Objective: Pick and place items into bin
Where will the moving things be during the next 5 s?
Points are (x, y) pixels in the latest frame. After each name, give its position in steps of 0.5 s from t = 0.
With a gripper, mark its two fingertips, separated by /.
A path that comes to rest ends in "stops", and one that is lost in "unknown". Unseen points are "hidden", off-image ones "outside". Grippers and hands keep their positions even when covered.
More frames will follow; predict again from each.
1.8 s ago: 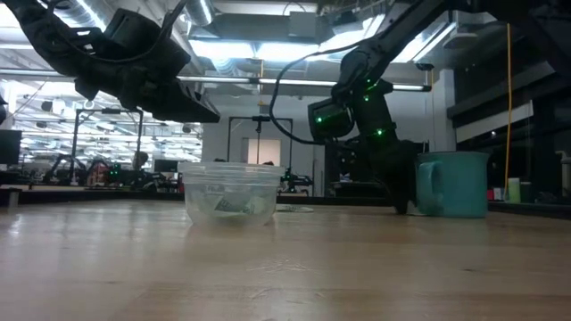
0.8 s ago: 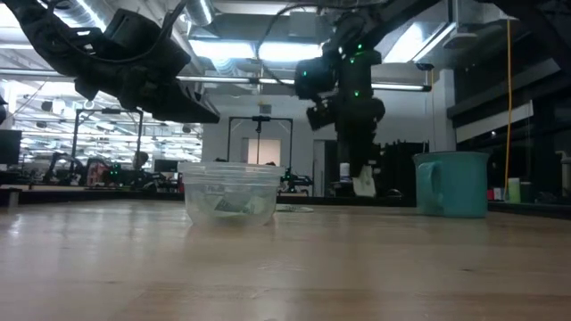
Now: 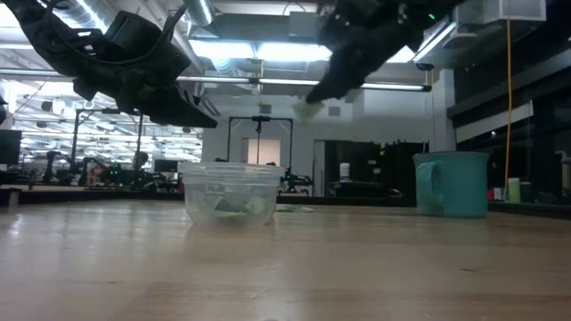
pale yellow packet: (308, 109) (302, 85) (280, 89) (264, 108) (256, 140) (255, 162) (249, 179) (248, 187) (247, 196) stops
robot's right gripper: (308, 101)/(308, 101) (301, 77)/(301, 77) (286, 74)/(286, 74) (270, 88)/(270, 88) (258, 134)/(258, 134) (258, 150)/(258, 150) (258, 163)/(258, 162) (252, 166)/(254, 162) (238, 146)/(241, 142) (281, 112)/(281, 111) (322, 101)/(322, 101)

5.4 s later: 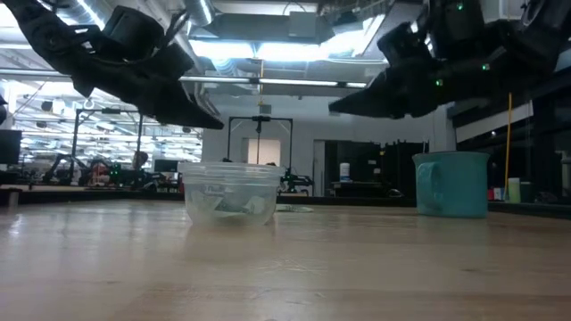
pale green printed packet: (294, 209) (294, 209) (294, 209) (294, 209) (294, 209) (292, 206) (290, 203) (282, 171) (270, 120) (253, 114) (260, 95)
robot's left gripper: (223, 126)/(219, 126) (240, 122)/(237, 121) (266, 149)/(262, 148) (279, 180)/(274, 181) (287, 199)/(281, 200) (284, 208)/(278, 210) (280, 210)/(280, 210) (269, 171)/(268, 171) (255, 126)/(255, 126) (229, 123)/(229, 123) (230, 99)/(230, 99)
robot's right gripper: (328, 106)/(328, 106) (332, 121)/(332, 121) (332, 122)/(332, 122) (332, 123)/(332, 123) (332, 122)/(332, 122) (332, 122)/(332, 122) (332, 122)/(332, 122) (333, 127)/(333, 127) (333, 125)/(333, 125) stops

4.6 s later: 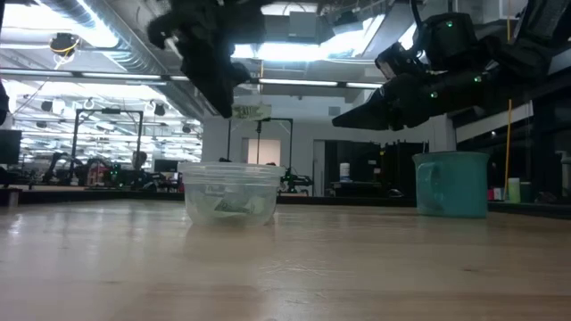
pale green printed packet: (250, 112) (262, 91) (249, 151) (246, 167) (244, 179) (243, 189) (241, 198) stops
robot's left gripper: (227, 118)/(227, 118) (235, 98)/(235, 98) (223, 150)/(223, 150) (216, 173)/(216, 173) (220, 174)/(215, 173) (223, 111)/(219, 110) (199, 89)/(199, 89) (176, 88)/(176, 87) (162, 88)/(162, 88) (155, 87)/(155, 87) (153, 77)/(153, 77)
robot's right gripper: (332, 122)/(332, 122) (333, 121)/(333, 121) (333, 121)/(333, 121) (333, 121)/(333, 121) (333, 121)/(333, 121) (333, 122)/(333, 122) (334, 124)/(334, 124) (334, 124)/(334, 124) (335, 127)/(335, 127) (333, 122)/(333, 122) (352, 67)/(352, 68)

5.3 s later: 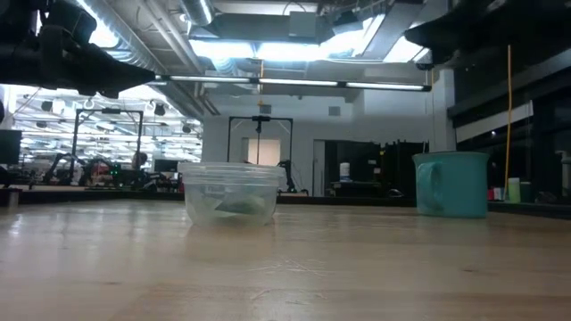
robot's right gripper: (401, 35)/(401, 36) (440, 48)/(440, 48) (442, 61)/(442, 61) (443, 69)/(443, 69) (444, 61)/(442, 63) (444, 62)/(442, 64) (478, 64)/(475, 66) (490, 71)/(486, 73) stops

